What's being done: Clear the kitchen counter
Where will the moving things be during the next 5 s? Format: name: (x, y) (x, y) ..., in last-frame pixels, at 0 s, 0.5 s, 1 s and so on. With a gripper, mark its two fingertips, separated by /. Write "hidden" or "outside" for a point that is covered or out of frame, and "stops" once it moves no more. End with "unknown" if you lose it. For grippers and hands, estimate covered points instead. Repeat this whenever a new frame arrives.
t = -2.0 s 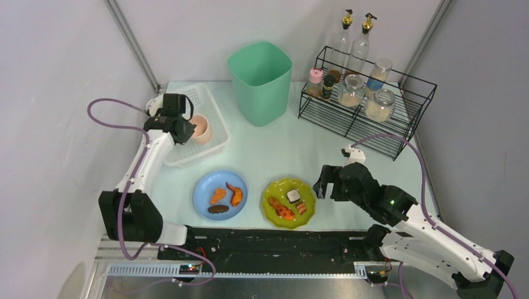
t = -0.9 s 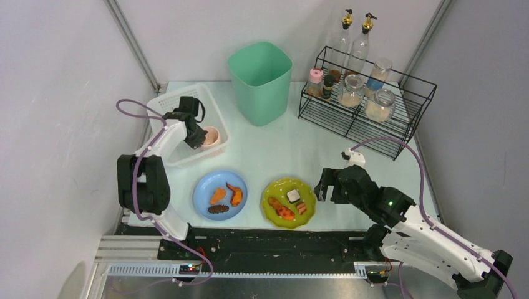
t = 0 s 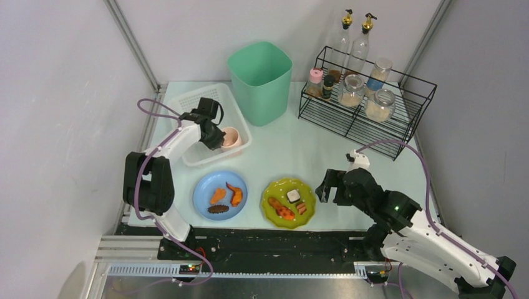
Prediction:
green dotted plate: (288, 202) (288, 202) (288, 202) (288, 202) (288, 202) (288, 202) (288, 202) (287, 202) (290, 202) (293, 194) (288, 173)
toy chicken drumstick: (282, 209) (282, 209) (282, 209) (282, 209) (282, 209) (282, 209) (281, 209) (280, 209) (283, 208) (286, 200) (282, 179)
black and white sushi piece: (293, 196) (293, 196) (293, 196) (293, 196) (293, 196) (293, 196) (293, 196) (292, 196) (295, 195) (297, 187) (293, 166)
striped pork piece: (301, 208) (301, 208) (301, 208) (301, 208) (301, 208) (301, 208) (300, 208) (299, 207) (302, 207) (305, 199) (302, 178)
robot's left gripper: (221, 145)/(221, 145) (223, 148)/(229, 142) (215, 140)/(230, 129) (205, 138)/(227, 129) (202, 163)/(224, 159) (205, 169)/(226, 169) stops
robot's right gripper: (317, 190)/(339, 192) (318, 192)/(340, 193) (317, 190)/(340, 191) (314, 192)/(336, 195) (311, 203)/(327, 207) (310, 202)/(321, 207) (309, 203)/(315, 206) (311, 203)/(311, 204) (314, 204)/(314, 204) (319, 200)/(319, 200) (314, 173)/(314, 173)

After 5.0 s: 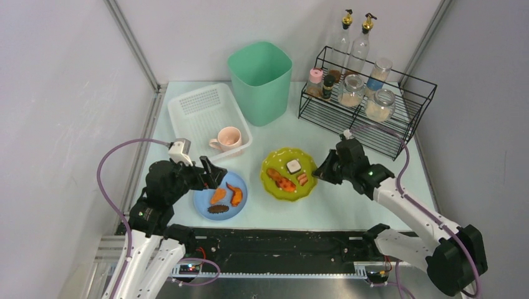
green dotted plate: (288, 174) (284, 139) (273, 106) (265, 75) (268, 71) (265, 60) (264, 49) (264, 51) (264, 51) (260, 52) (260, 64)
toy chicken drumstick: (282, 180) (277, 146) (266, 113) (257, 83) (259, 76) (258, 66) (257, 60) (257, 63) (259, 67) (259, 69) hidden
black and white sushi piece: (293, 167) (289, 132) (279, 98) (271, 69) (274, 66) (274, 58) (274, 54) (274, 56) (272, 55) (264, 61) (267, 76)
striped pork piece: (302, 179) (298, 145) (288, 112) (280, 86) (280, 82) (278, 73) (275, 65) (276, 67) (277, 65) (274, 67) hidden
robot's right gripper: (314, 174)/(314, 174) (310, 140)/(310, 140) (300, 105)/(300, 105) (291, 79)/(291, 79) (293, 78)/(293, 78) (290, 67)/(290, 67) (287, 59)/(287, 59) (288, 60)/(288, 60) (288, 52)/(288, 52) (286, 45)/(286, 45) (282, 55)/(282, 55)

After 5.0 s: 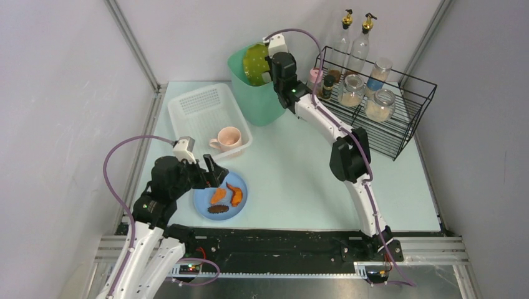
green dotted plate: (260, 64) (257, 71) (268, 78) (276, 96) (278, 101) (277, 82) (278, 68) (278, 63) (273, 59) (273, 57) (272, 98)
mint green bin: (260, 83) (263, 88) (272, 96) (279, 101) (281, 103) (276, 99) stops
toy chicken drumstick: hidden hidden (276, 99) (286, 117) (288, 122) (285, 108) hidden hidden hidden hidden hidden
robot's left gripper: (207, 171)/(227, 170) (206, 171)/(227, 170) (206, 171)/(227, 170) (207, 171)/(227, 171) (207, 171)/(228, 171) (207, 171)/(228, 171) (207, 171)/(228, 171) (207, 171)/(228, 171) (207, 171)/(228, 171) (203, 168)/(224, 169) (195, 143)/(214, 141)
robot's right gripper: (281, 56)/(281, 56) (277, 63)/(277, 63) (292, 61)/(292, 61) (298, 88)/(298, 88) (302, 84)/(302, 84) (292, 73)/(292, 73) (284, 55)/(284, 55) (285, 50)/(285, 50) (290, 45)/(290, 45) (303, 37)/(303, 37) (298, 78)/(298, 78)

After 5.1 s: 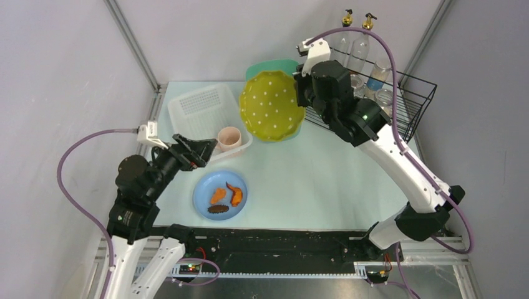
green dotted plate: (272, 106) (265, 123) (253, 134) (246, 139) (247, 145) (241, 144) (221, 130) (207, 120) (202, 112) (204, 108) (209, 112)
robot's left gripper: (198, 142)/(216, 139) (213, 140)/(225, 134) (219, 144)/(229, 137) (223, 143)/(226, 140) (224, 143)/(225, 142) (222, 147)/(224, 145) (199, 138)/(200, 135) (188, 126)/(189, 122) (181, 116)/(182, 111) (192, 111)/(193, 107) (195, 117)/(197, 113)
robot's right gripper: (298, 83)/(298, 83) (292, 101)/(292, 101) (276, 111)/(276, 111) (270, 115)/(270, 115) (270, 116)/(271, 115) (282, 112)/(295, 110) (302, 129)/(315, 127) (307, 142)/(320, 140) (316, 153)/(329, 152) (323, 157)/(337, 156) (326, 160)/(339, 160)

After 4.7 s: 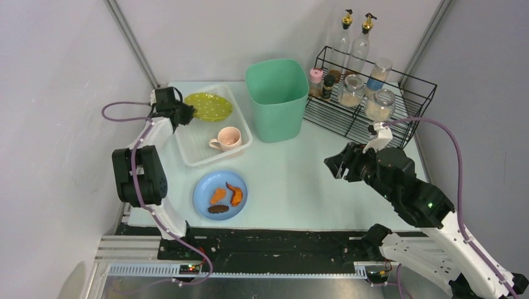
green dotted plate: (207, 107) (210, 116) (212, 116) (214, 120) stops
robot's left gripper: (194, 113)/(195, 109) (197, 122)/(199, 118) (199, 125)/(205, 113) (202, 134)/(213, 116) (190, 148)/(204, 130) (185, 154)/(203, 139) (197, 167)/(215, 158) (208, 170)/(227, 169) stops
robot's right gripper: (326, 159)/(339, 158) (326, 161)/(339, 161) (325, 162)/(339, 161) (323, 164)/(337, 164) (314, 166)/(329, 166) (283, 179)/(297, 177) (256, 191)/(268, 191) (243, 194)/(254, 195) (241, 193)/(246, 194) stops

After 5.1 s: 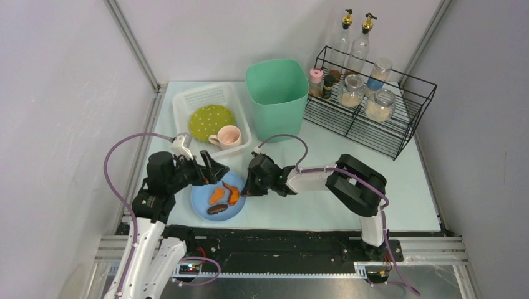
blue plate: (217, 196) (235, 198) (252, 183) (277, 158) (280, 118) (284, 85) (293, 57) (293, 52) (286, 46) (280, 41) (282, 43)
orange salmon slice: (217, 196) (233, 199) (249, 186) (275, 168) (277, 133) (276, 98) (284, 68) (286, 65) hidden hidden hidden
orange chicken wing: (232, 193) (248, 194) (264, 183) (289, 166) (291, 130) (290, 98) (296, 72) (298, 68) hidden hidden hidden
dark brown sea cucumber: (217, 209) (235, 212) (253, 201) (275, 179) (275, 142) (271, 105) (276, 73) (279, 72) hidden hidden hidden
robot's right gripper: (243, 194)/(243, 194) (258, 192)/(258, 192) (277, 175)/(277, 175) (304, 155)/(304, 155) (309, 118)/(309, 118) (310, 95)/(310, 95) (317, 70)/(317, 70) (317, 63)/(317, 63) (310, 53)/(310, 53) (302, 46)/(302, 46) (308, 49)/(308, 49)

